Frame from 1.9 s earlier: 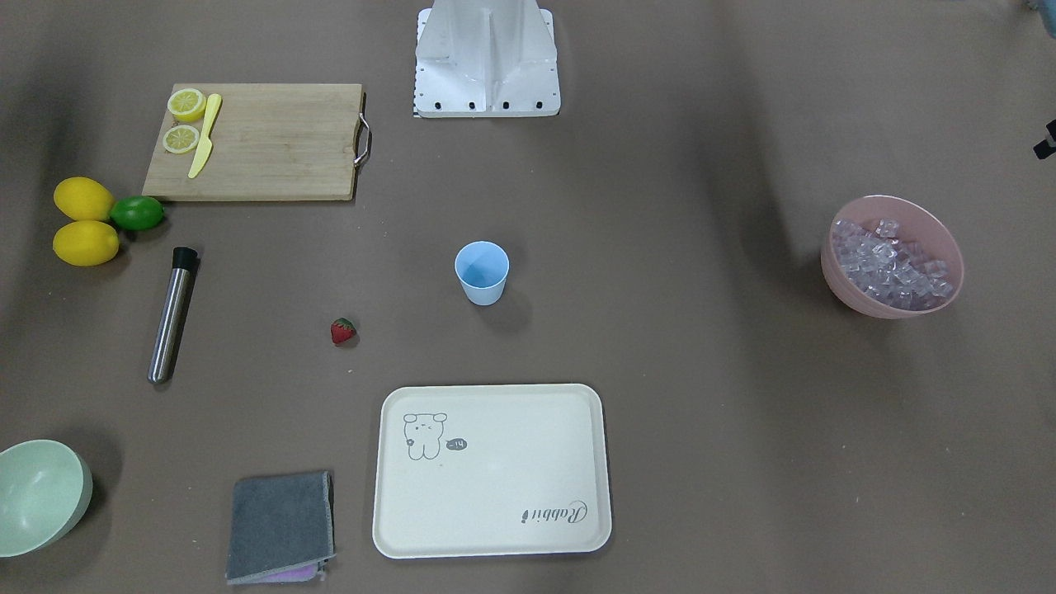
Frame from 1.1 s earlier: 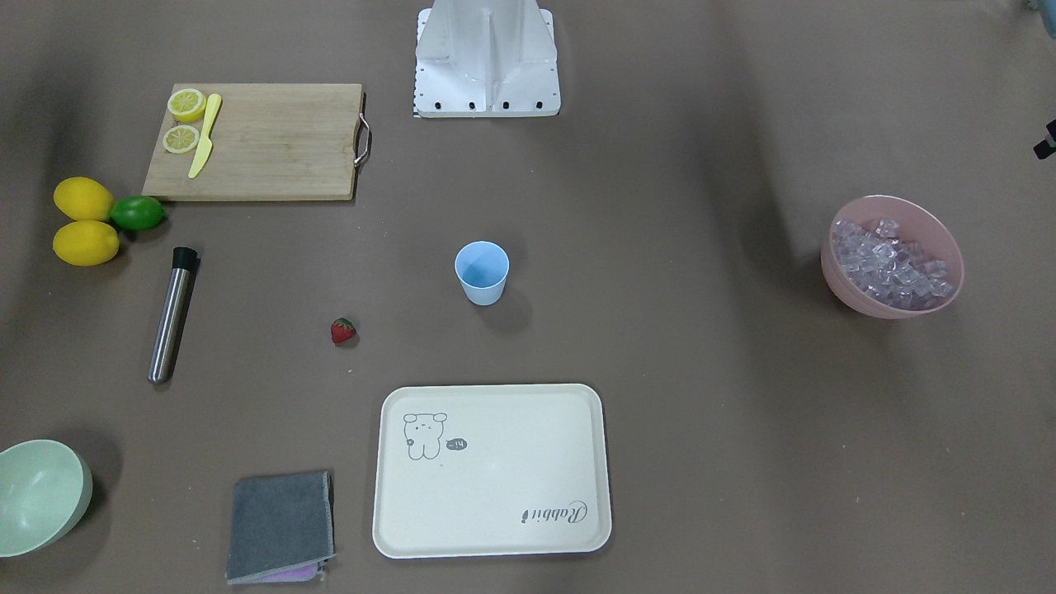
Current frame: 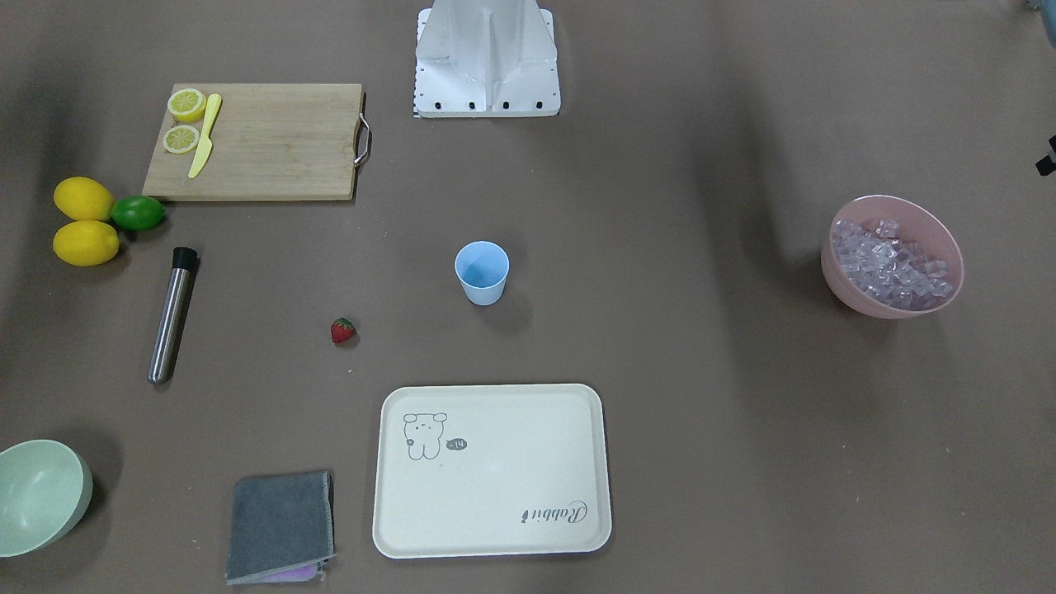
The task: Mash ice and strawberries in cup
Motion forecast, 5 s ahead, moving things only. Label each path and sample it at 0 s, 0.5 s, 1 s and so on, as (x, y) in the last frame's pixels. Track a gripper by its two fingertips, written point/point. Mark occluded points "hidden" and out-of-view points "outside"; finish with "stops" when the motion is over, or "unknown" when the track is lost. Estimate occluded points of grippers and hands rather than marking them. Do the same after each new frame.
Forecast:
robot's left gripper: outside/(1041, 170) outside/(1030, 177) outside/(1025, 193) (1013, 254)/(951, 235) (949, 257)/(889, 244) (923, 241)/(867, 227) (909, 246)/(855, 233) (907, 252)/(854, 240) stops

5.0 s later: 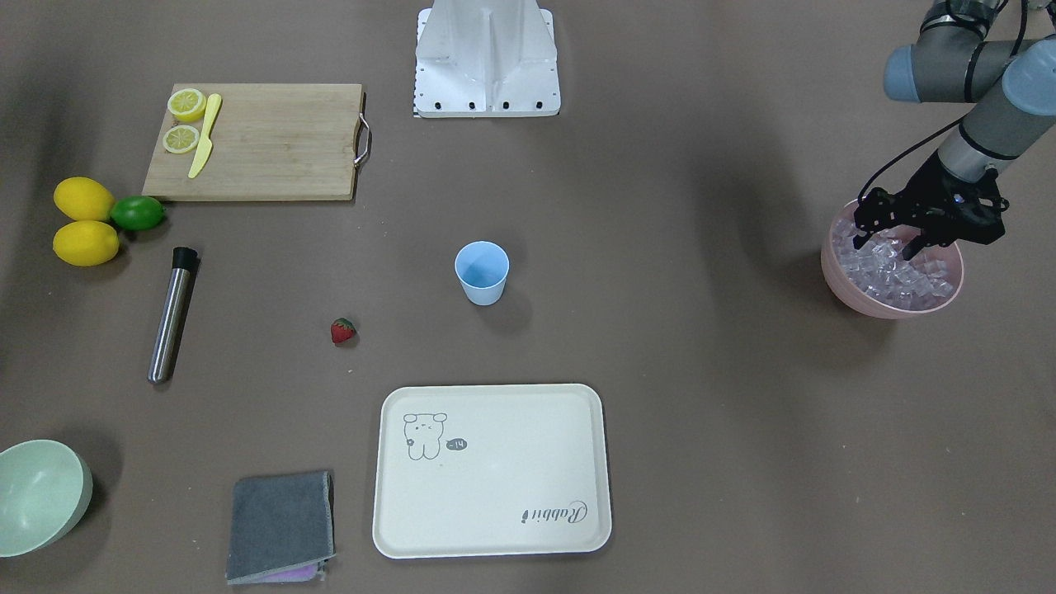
clear ice cube: (883, 252) (883, 252) (883, 252) (883, 252) (882, 252) (882, 252) (881, 252) (878, 249) (878, 249) (888, 256) (813, 262)
robot's left gripper: (903, 256)/(855, 245) (899, 258)/(856, 247) (899, 258)/(856, 247) (897, 258)/(856, 248) (894, 257)/(855, 248) (887, 257)/(859, 250) (884, 257)/(857, 250) (871, 250)/(858, 246) (873, 252)/(859, 247) (884, 259)/(870, 255) (868, 279)/(854, 275)

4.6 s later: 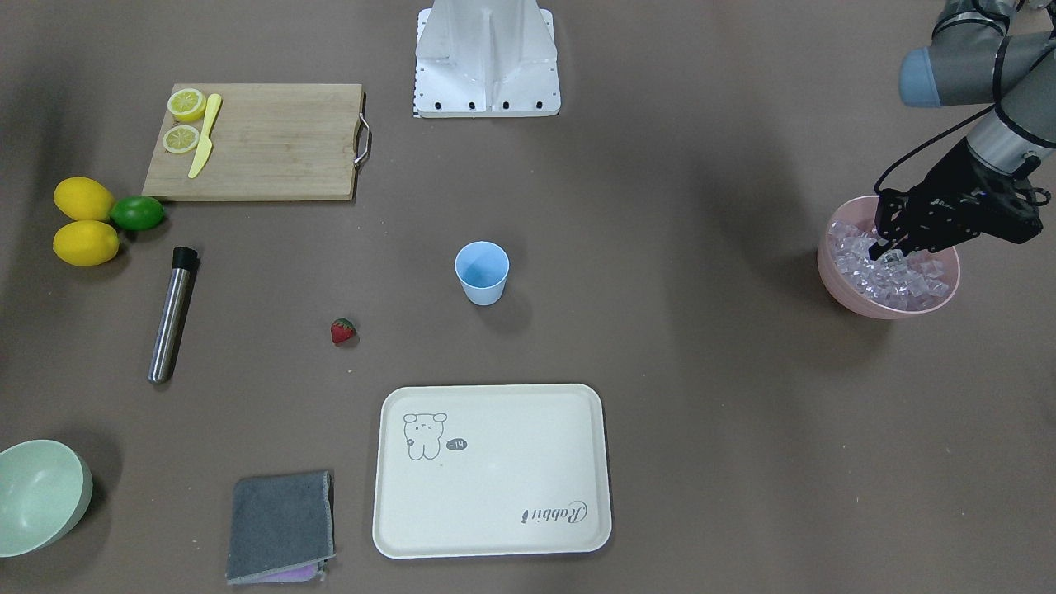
clear ice cube: (889, 257) (799, 263) (708, 268) (617, 274) (575, 265) (536, 255) (497, 245) (491, 247) (490, 252) (489, 257) (489, 263)
robot's left gripper: (885, 262)/(871, 257) (859, 282)/(845, 278) (735, 284)/(721, 279) (613, 276)/(600, 272) (532, 264)/(518, 260) (490, 247)/(476, 242) (491, 250)/(477, 246) (488, 253)/(474, 248) (486, 254)/(472, 249) (484, 263)/(469, 259) (488, 271)/(473, 267)

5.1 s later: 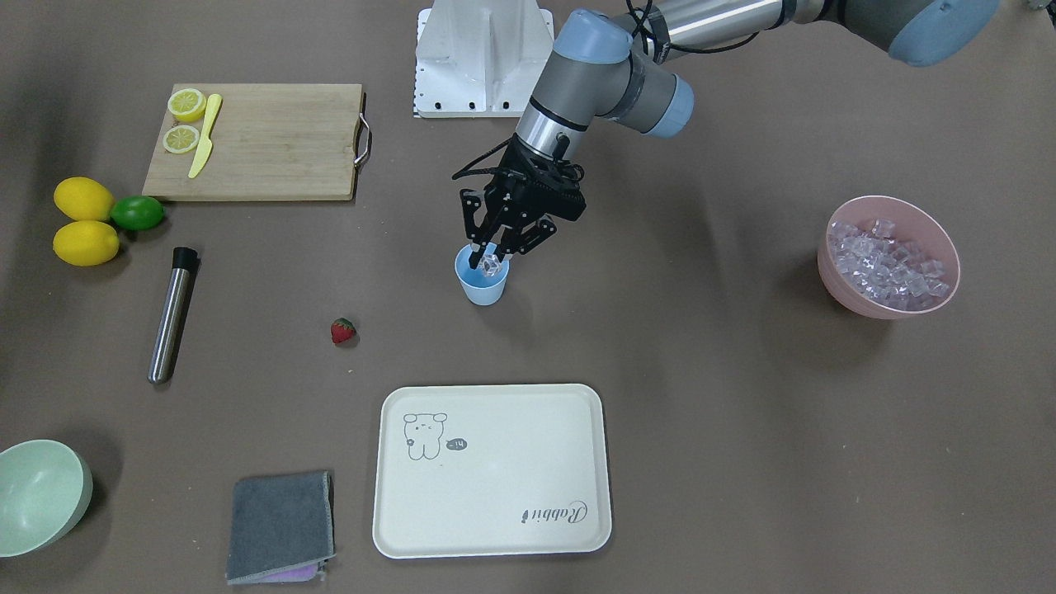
robot's left gripper: (488, 271)/(473, 267) (498, 270)/(461, 260) (504, 267)/(463, 254) (592, 270)/(536, 251) (738, 279)/(681, 258) (869, 263)/(810, 239) (916, 237)/(860, 216) (917, 239)/(864, 221) (888, 247)/(841, 229) (886, 249)/(846, 236) (876, 249)/(842, 237)

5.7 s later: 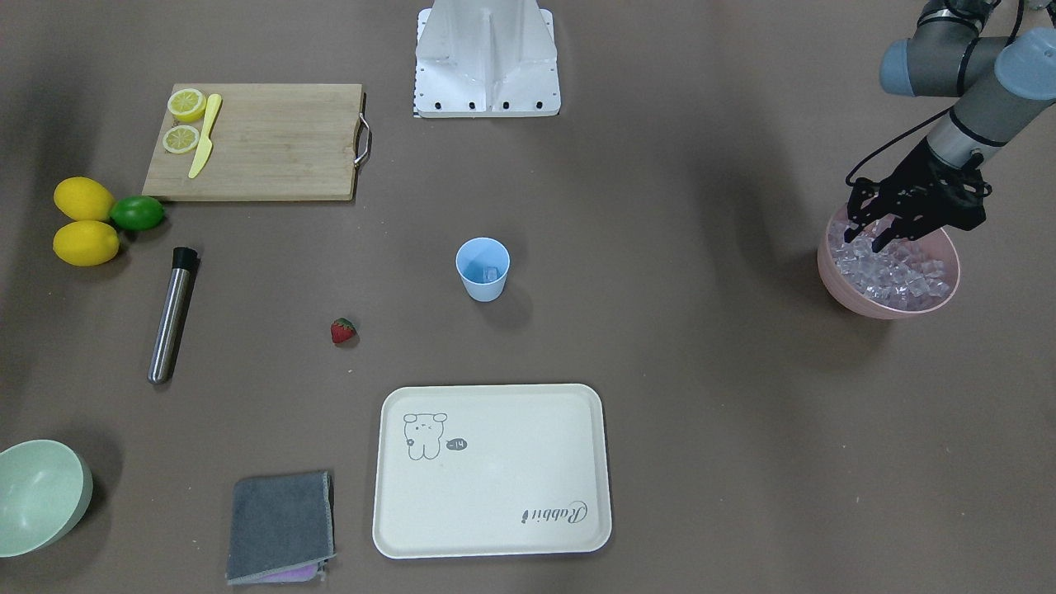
clear ice cube: (861, 246) (859, 245) (843, 248) (797, 258) (739, 268) (579, 274) (544, 266) (509, 258) (481, 254) (480, 262) (479, 270)
robot's left gripper: (873, 249)/(844, 238) (864, 247)/(849, 241) (862, 246)/(846, 239) (849, 255)/(833, 248) (745, 269)/(730, 263) (584, 275)/(569, 270) (507, 272)/(491, 266) (499, 270)/(482, 264) (488, 254)/(472, 248) (499, 256)/(469, 244) (548, 249)/(494, 228)

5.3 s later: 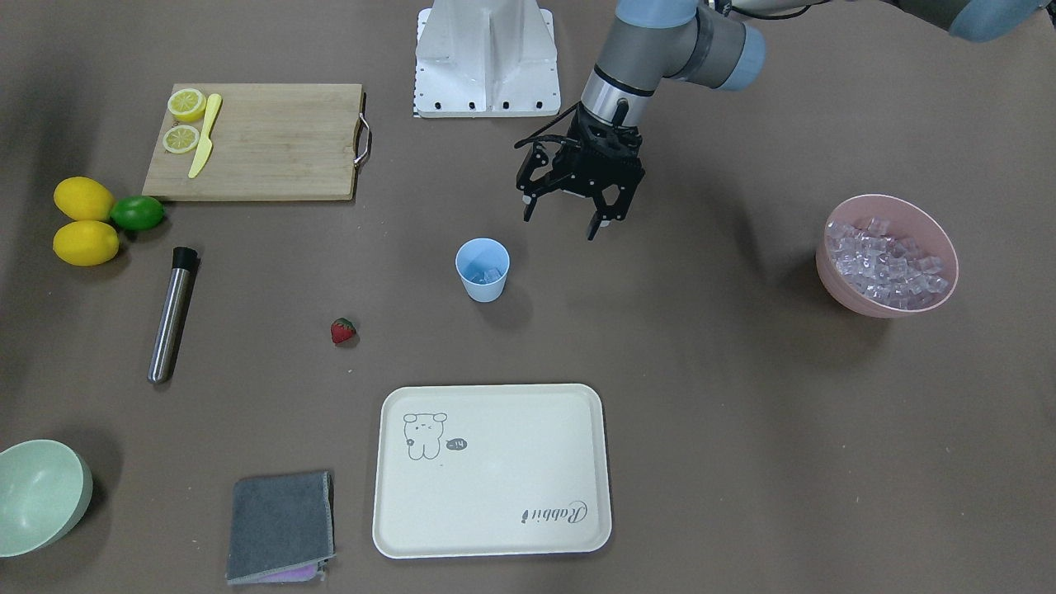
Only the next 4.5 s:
robot's left gripper: (588, 238)/(531, 220) (718, 243)/(657, 225) (879, 237)/(816, 214) (923, 245)/(864, 223) (931, 241)/(874, 221) (919, 236)/(866, 217) (903, 235)/(852, 215) (900, 234)/(856, 217) (895, 233)/(860, 219) (886, 233)/(867, 225)

